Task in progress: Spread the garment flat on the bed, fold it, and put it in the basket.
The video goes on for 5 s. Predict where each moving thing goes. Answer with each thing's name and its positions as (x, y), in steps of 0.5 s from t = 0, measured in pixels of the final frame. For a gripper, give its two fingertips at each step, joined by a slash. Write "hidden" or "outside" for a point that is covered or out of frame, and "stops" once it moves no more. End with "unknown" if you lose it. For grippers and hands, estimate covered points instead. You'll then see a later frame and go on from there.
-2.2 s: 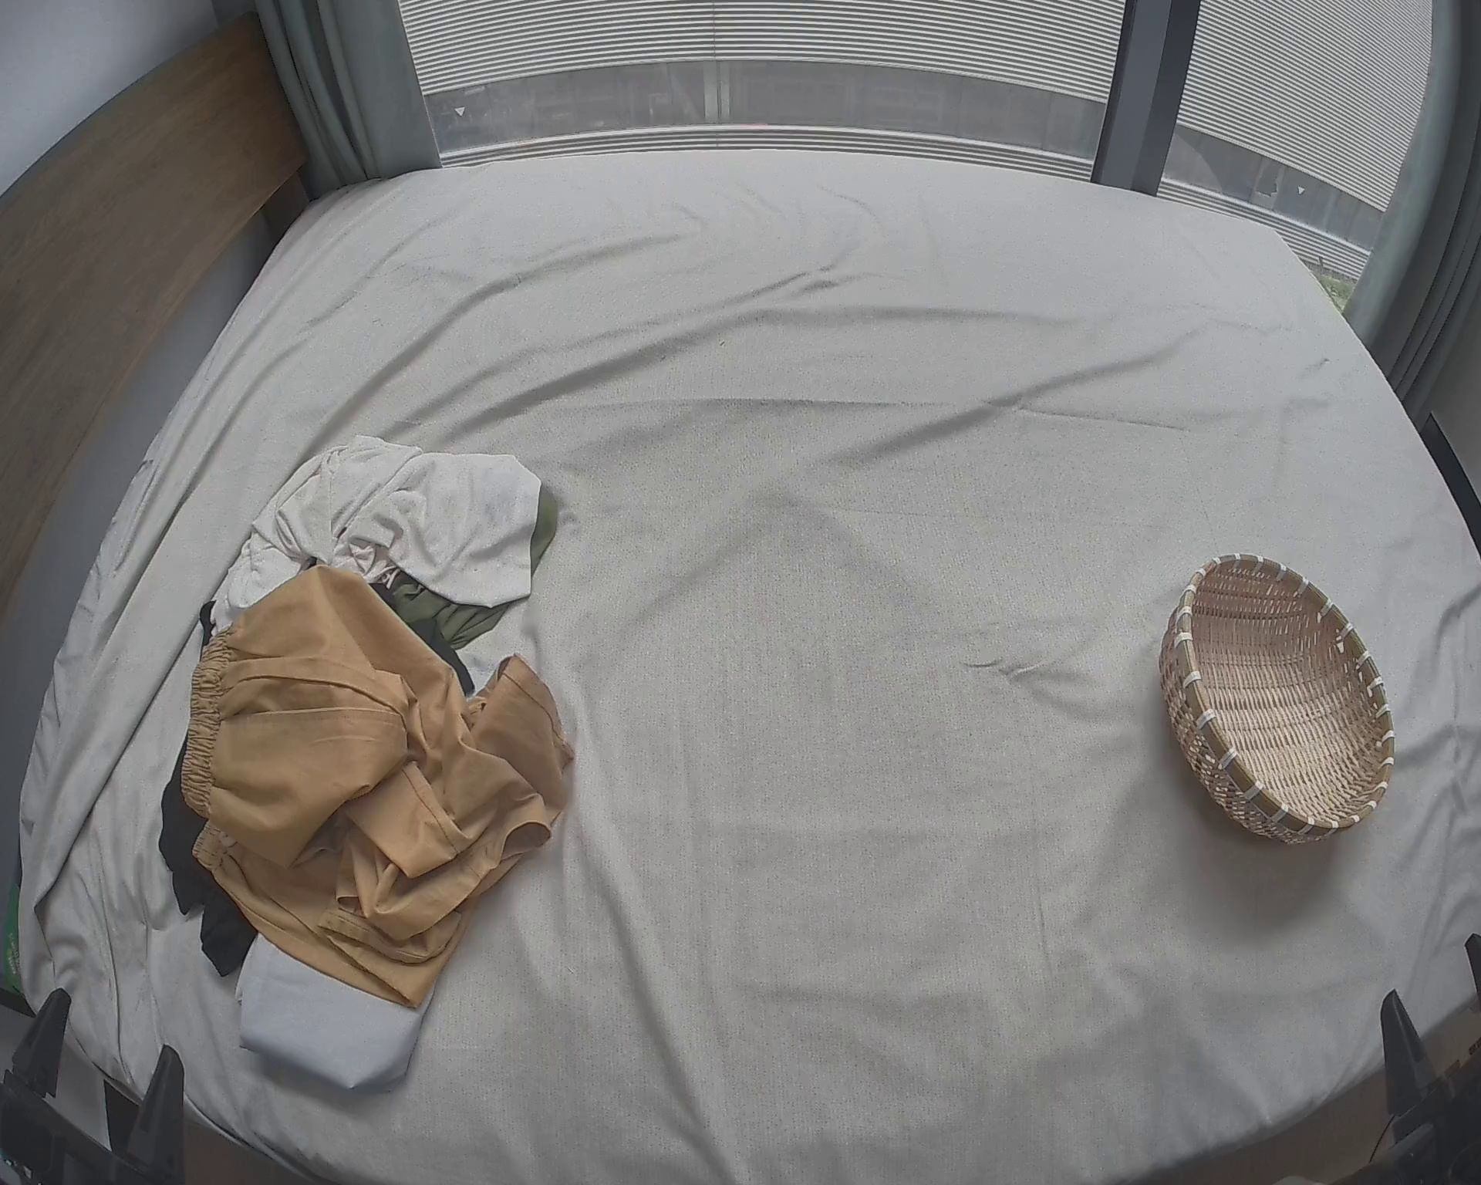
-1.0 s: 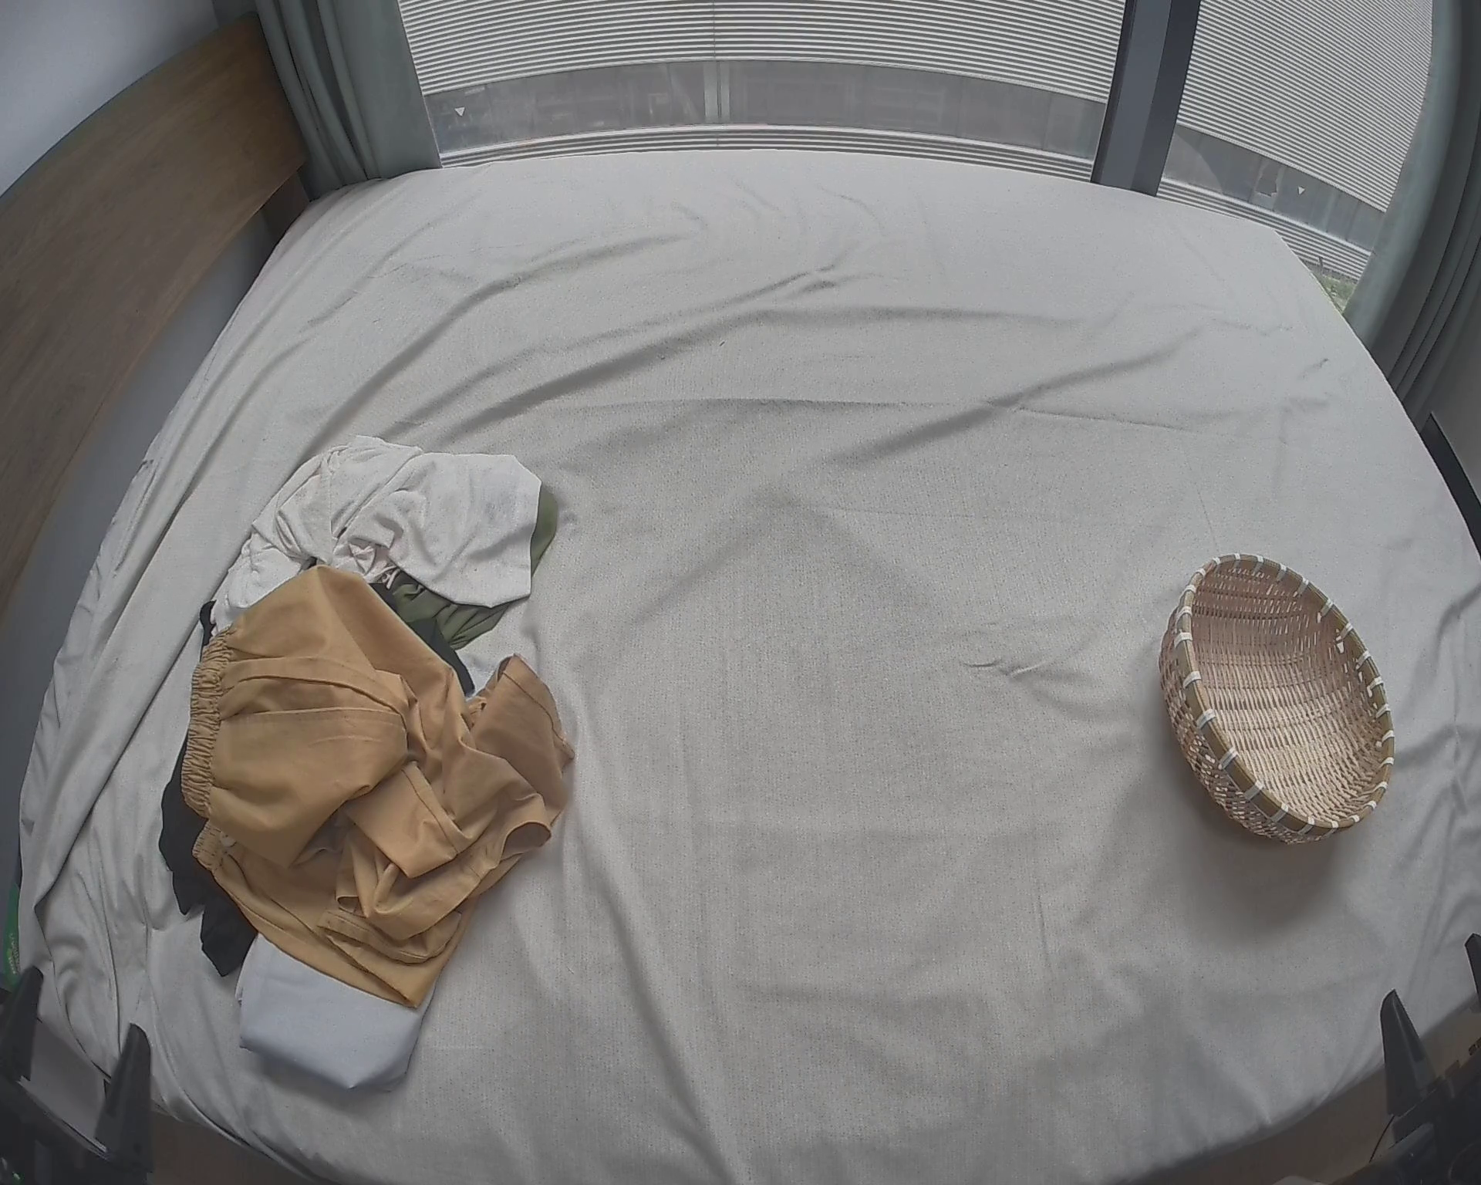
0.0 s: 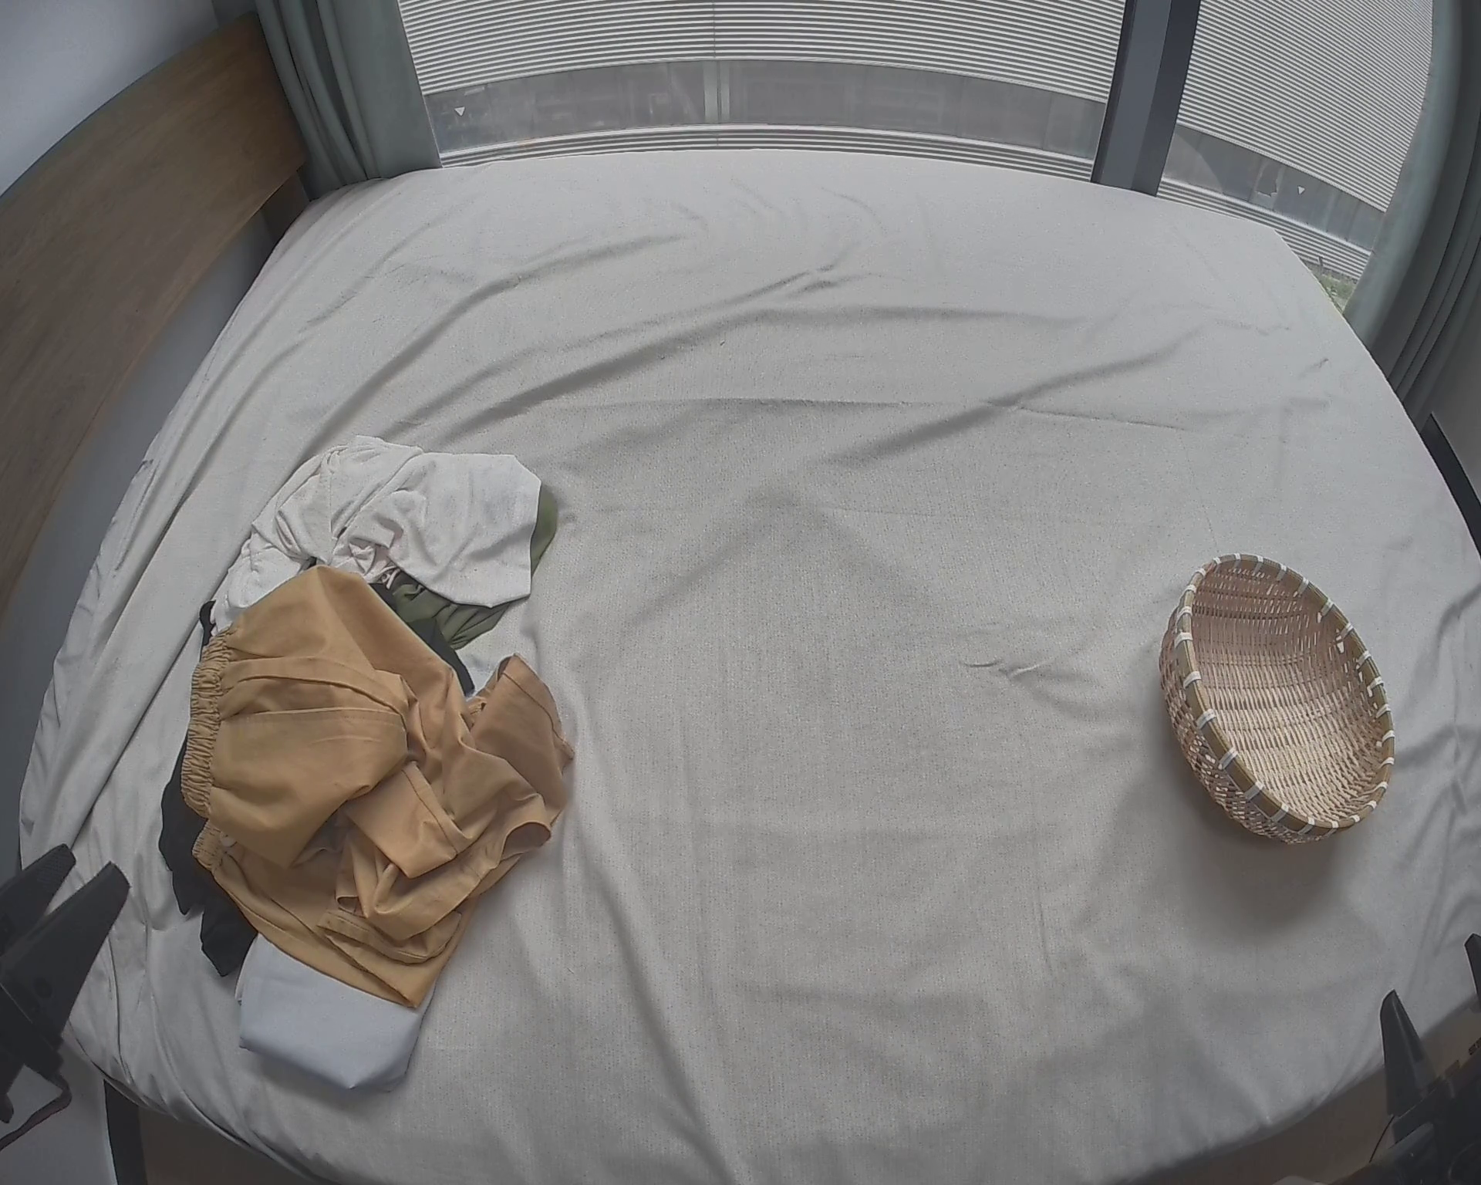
tan drawstring shorts: (373, 780) (373, 780) (373, 780) (373, 780) (373, 780) (373, 780) (373, 780) (373, 780) (380, 781) (405, 784) (433, 793)
robot's left gripper: (73, 848)/(120, 866) (171, 878)/(222, 864) (252, 867)/(319, 839) (301, 919)/(369, 886) (326, 931)/(396, 894) (353, 940)/(426, 908) (370, 946)/(443, 916) (382, 916)/(441, 889) (451, 921)/(455, 919) (548, 923)/(553, 921) (622, 923)/(627, 922)

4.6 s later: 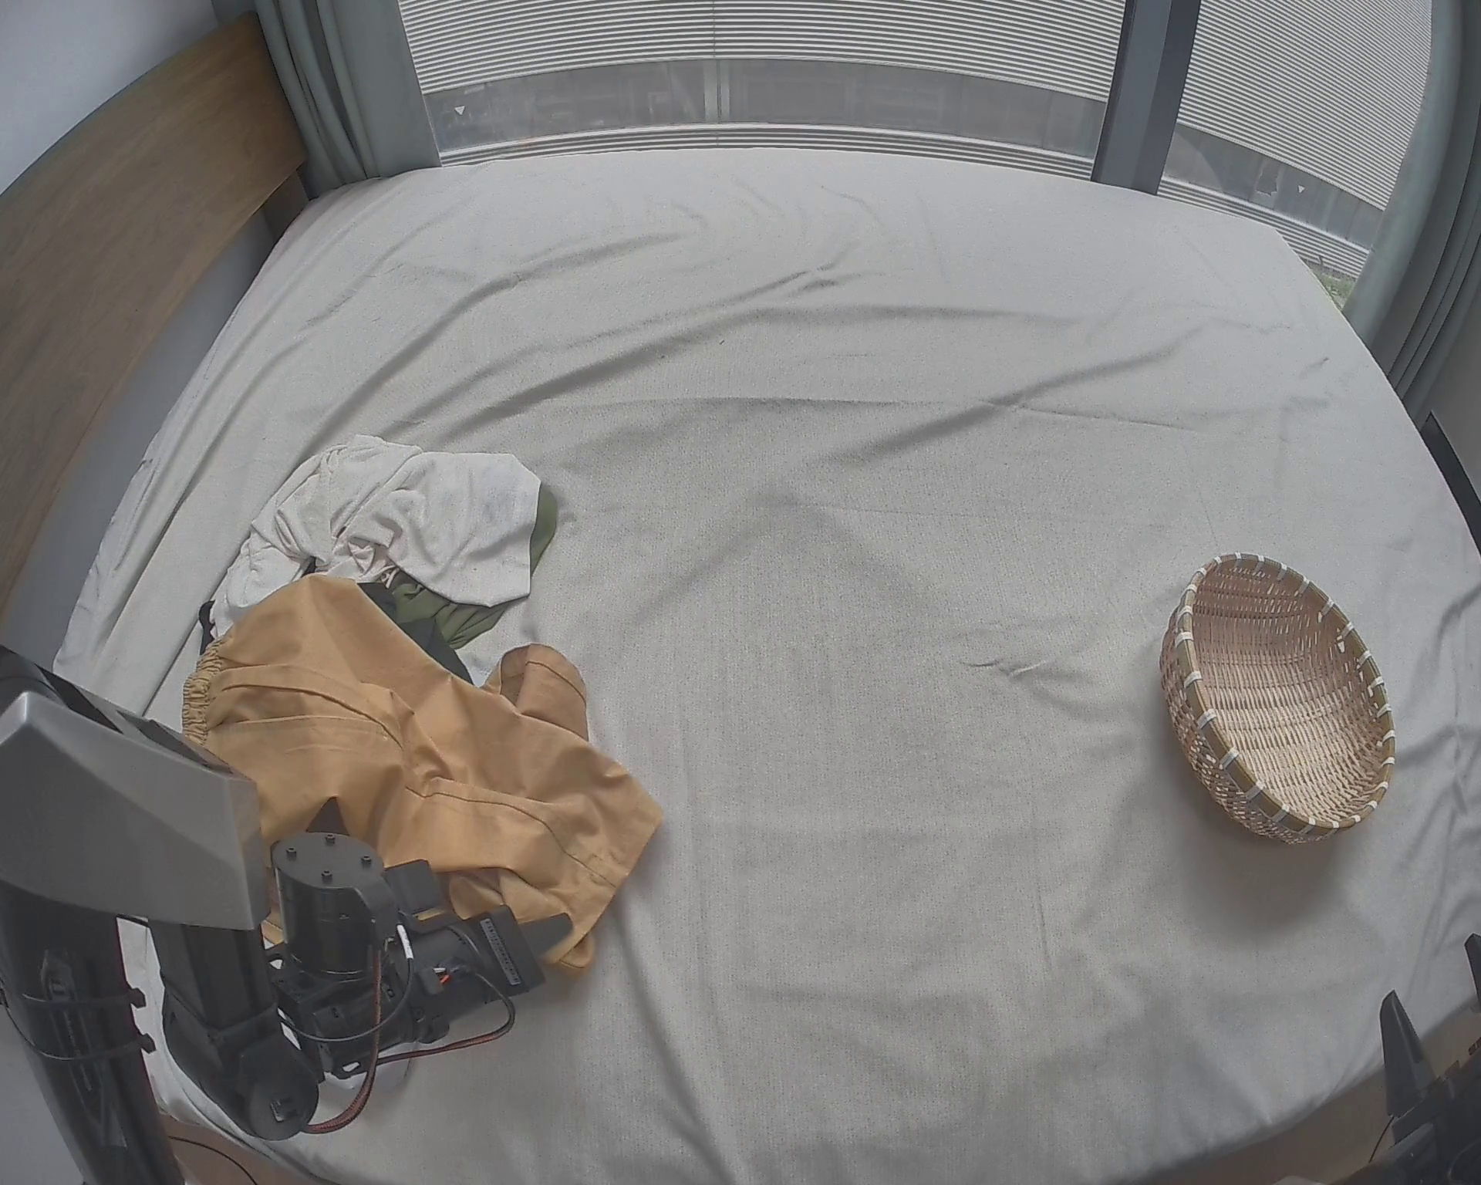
tan drawstring shorts: (410, 785) (439, 794) (482, 806) (533, 819) (583, 832) (630, 849) (678, 867) (720, 882) (744, 892) (754, 899) (756, 903)
robot's left gripper: (567, 924)/(572, 922) (630, 921)/(634, 920) (676, 917)/(681, 917) (763, 920)/(768, 919) (847, 915)/(853, 914) (906, 922)/(913, 922) (966, 931)/(972, 931) (1003, 924)/(1010, 924) (1049, 924)/(1055, 924) (1029, 926)/(1084, 928) (977, 990)/(1092, 1001)

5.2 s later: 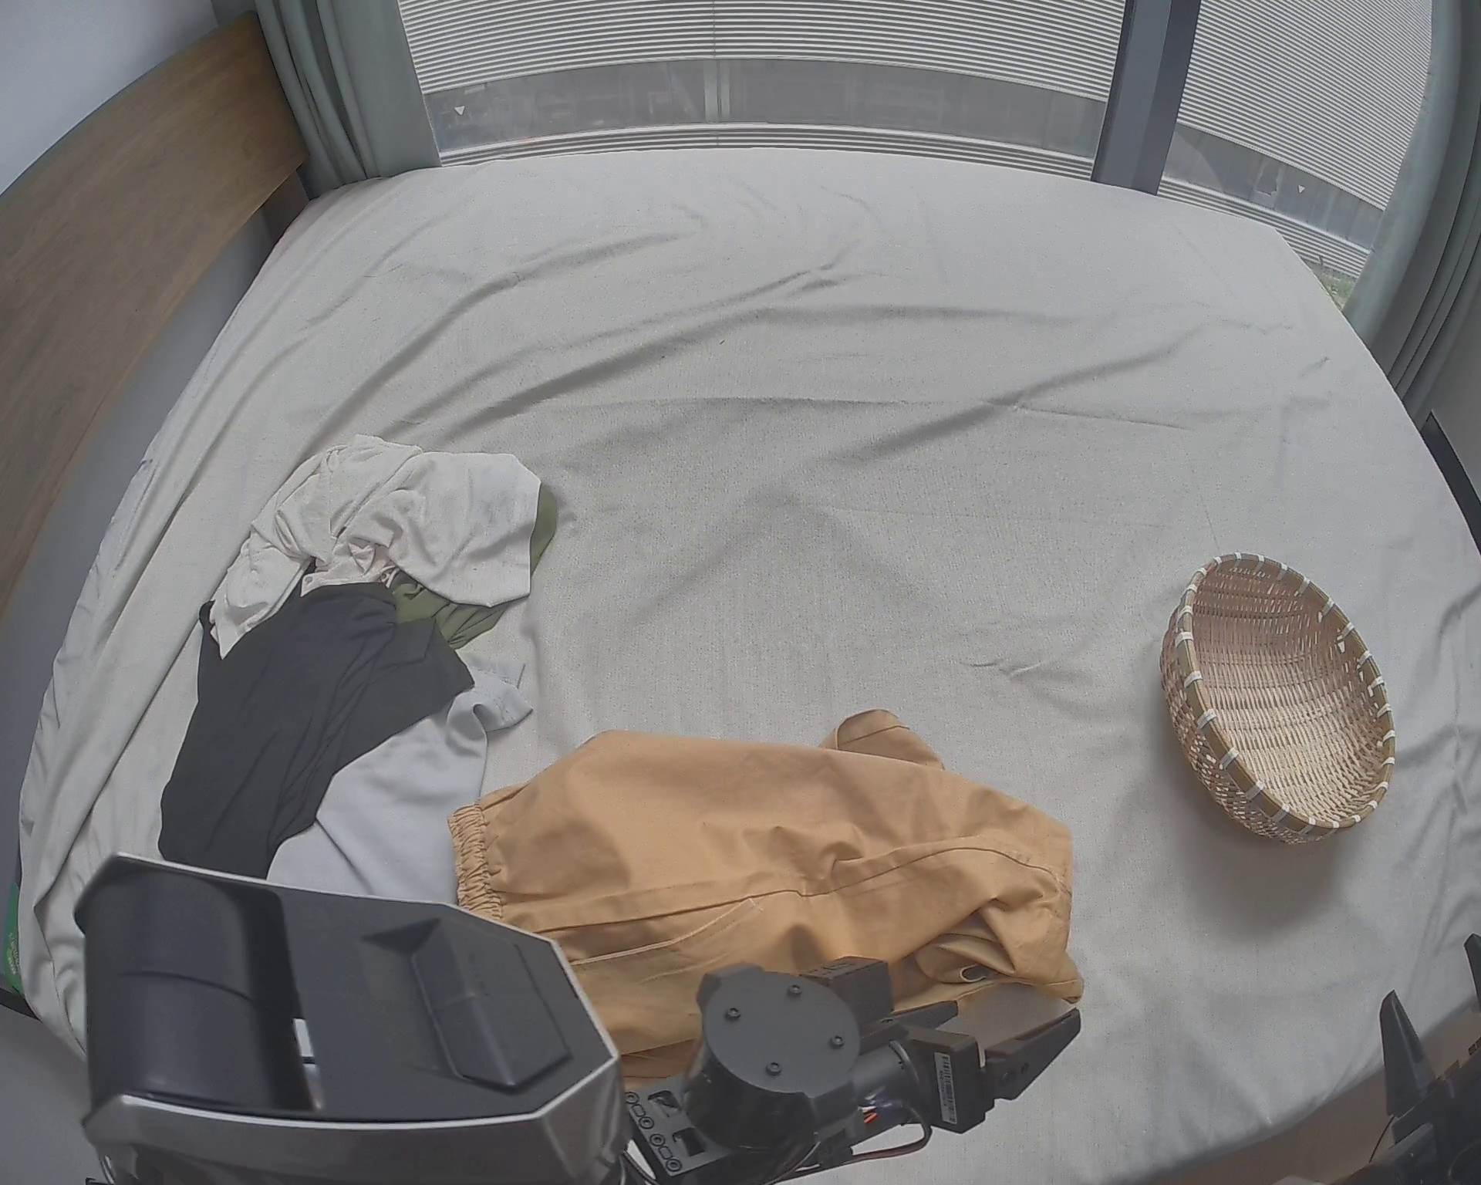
robot's left gripper: (953, 1004)/(1072, 1017) (840, 904)/(976, 918) (449, 819)/(558, 865) (355, 854)/(446, 879) (354, 861)/(434, 877) (342, 849)/(421, 862) (364, 927)/(438, 927) (404, 954)/(479, 949) (439, 956)/(516, 951) (471, 947)/(549, 945) (519, 953)/(598, 956)
robot's right gripper: (1397, 987)/(1474, 934) (1394, 990)/(1473, 933) (1391, 994)/(1471, 933) (1389, 997)/(1471, 932) (1344, 1024)/(1427, 948) (1356, 1019)/(1438, 943) (1329, 1037)/(1412, 956) (1316, 1043)/(1399, 963) stops

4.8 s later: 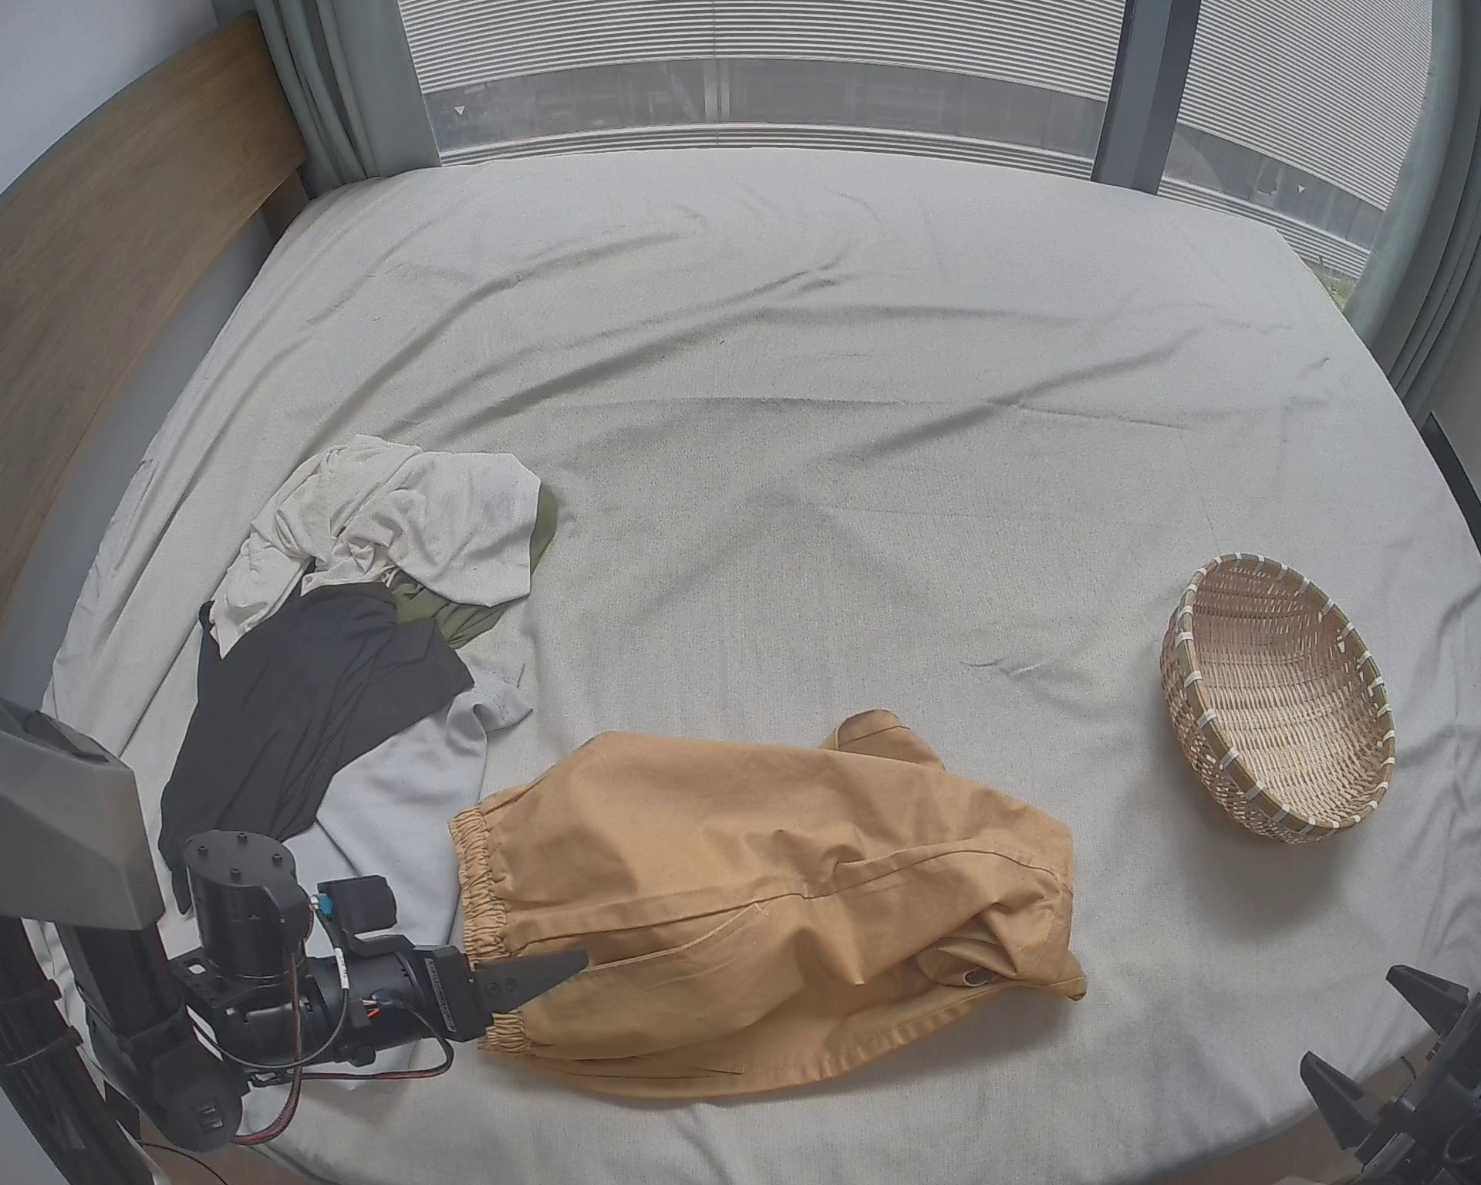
robot's left gripper: (505, 957)/(585, 960) (525, 942)/(602, 944) (539, 934)/(608, 941) (552, 872)/(556, 872) (547, 812)/(551, 811) (538, 777)/(542, 776) (521, 756)/(525, 755) stops
robot's right gripper: (1313, 1046)/(1395, 965) (1313, 1046)/(1395, 965) (1313, 1046)/(1395, 965) (1312, 1046)/(1395, 965) (1329, 1036)/(1411, 955) outside (1393, 582)/(1408, 587) (1246, 652)/(1280, 664) (1145, 749)/(1197, 759) (1096, 856)/(1150, 865) (1071, 884)/(1126, 894)

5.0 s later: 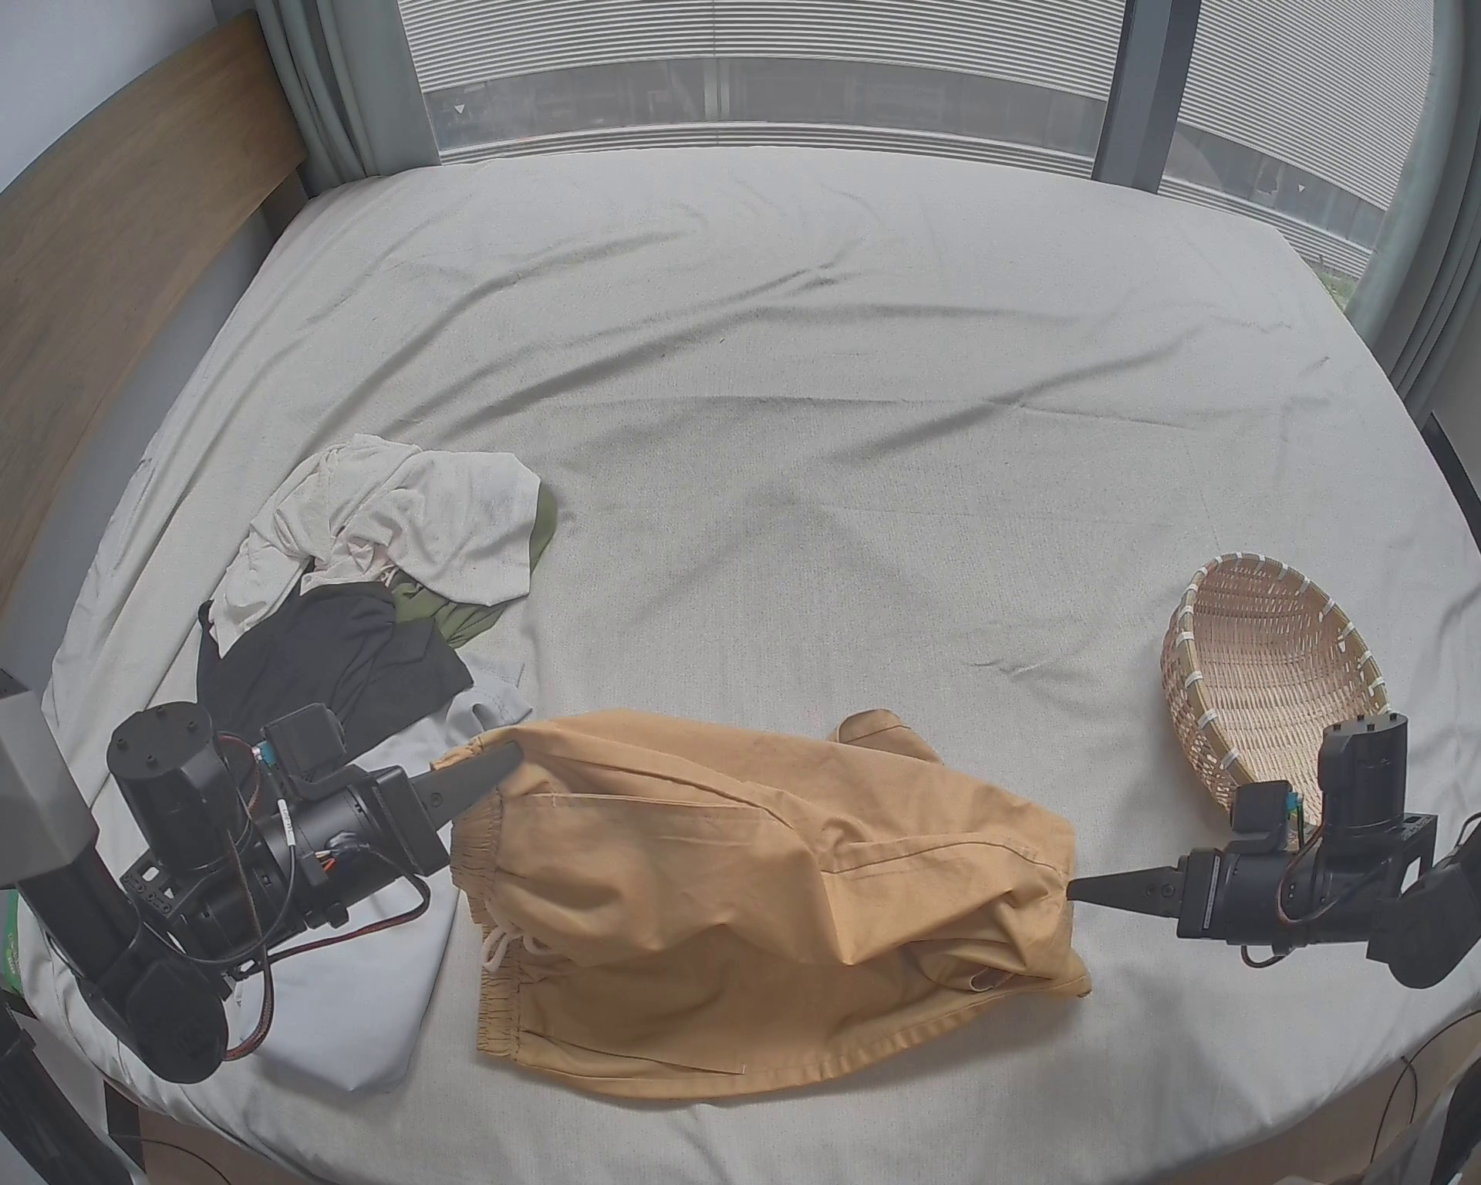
tan drawstring shorts: (754, 898) (754, 898) (753, 897) (752, 896) (753, 894) (754, 893) (754, 893) (754, 893) (758, 886) (761, 877) (767, 832)
robot's left gripper: (512, 752)/(515, 751) (512, 752)/(515, 751) (510, 746)/(514, 745) (497, 733)/(500, 733) (497, 730)/(501, 729) (501, 731)/(504, 730) (501, 729)/(505, 728) (505, 730)/(508, 729) (507, 730)/(511, 729) (514, 680)/(517, 680) (491, 574)/(494, 573)
robot's right gripper: (1071, 884)/(1126, 894) (1040, 883)/(1093, 903) (1008, 868)/(1057, 892) (1043, 857)/(1046, 859) (1073, 796)/(1075, 797) (1052, 801)/(1070, 814) (1040, 757)/(1071, 791) (1005, 752)/(1039, 784) (1011, 772)/(1013, 774) (1025, 722)/(1026, 724) (1083, 645)/(1083, 646)

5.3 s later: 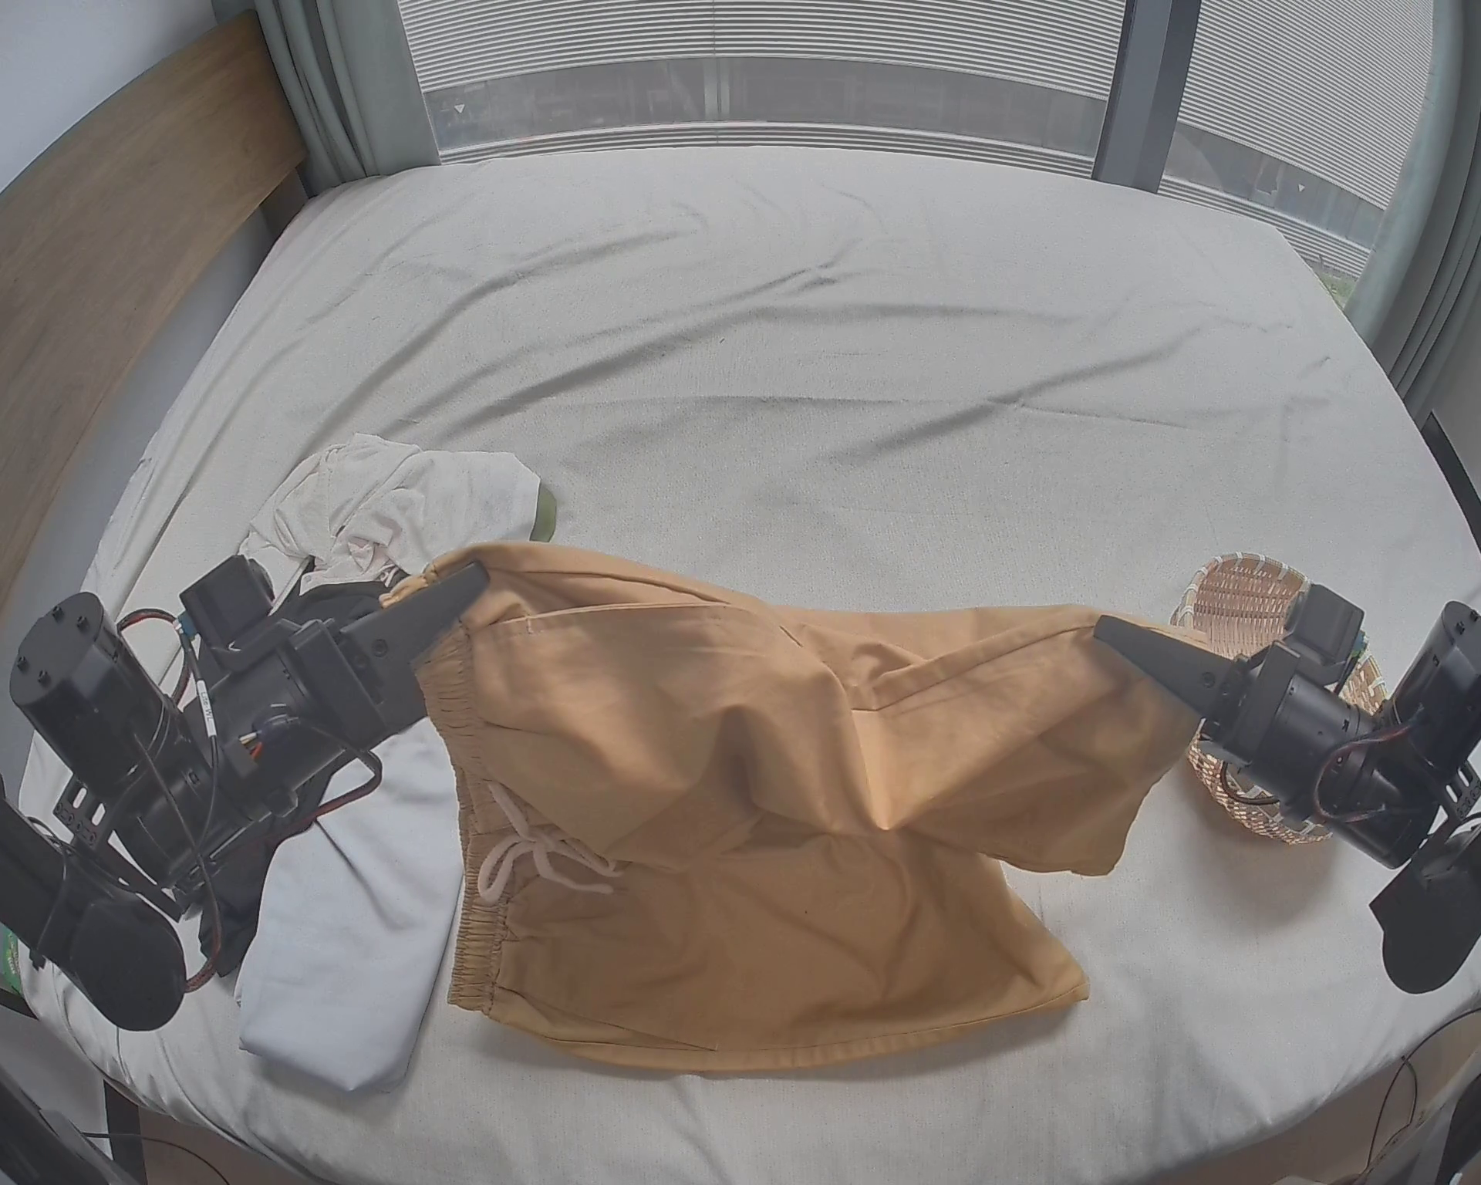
tan drawstring shorts: (771, 805) (778, 787) (784, 780) (794, 754) (795, 732) (795, 710) (795, 691) (794, 676) (791, 678) (773, 664) (780, 660)
robot's left gripper: (467, 571)/(470, 570) (435, 565)/(438, 565) (436, 575)/(438, 575) (421, 582)/(423, 583) (409, 574)/(412, 574) (393, 527)/(396, 527) (373, 474)/(375, 474) (367, 473)/(369, 472) (370, 480)/(372, 480) (383, 418)/(385, 416) (435, 428)/(438, 426)
robot's right gripper: (1112, 613)/(1112, 614) (1154, 580)/(1153, 582) (1186, 553)/(1186, 554) (1246, 495)/(1245, 497) (1270, 482)/(1269, 484) (1291, 456)/(1290, 458) (1322, 420)/(1320, 422) (1332, 412)/(1330, 414) (1327, 421)/(1325, 423) (1283, 409)/(1282, 411) (1224, 388)/(1223, 390)

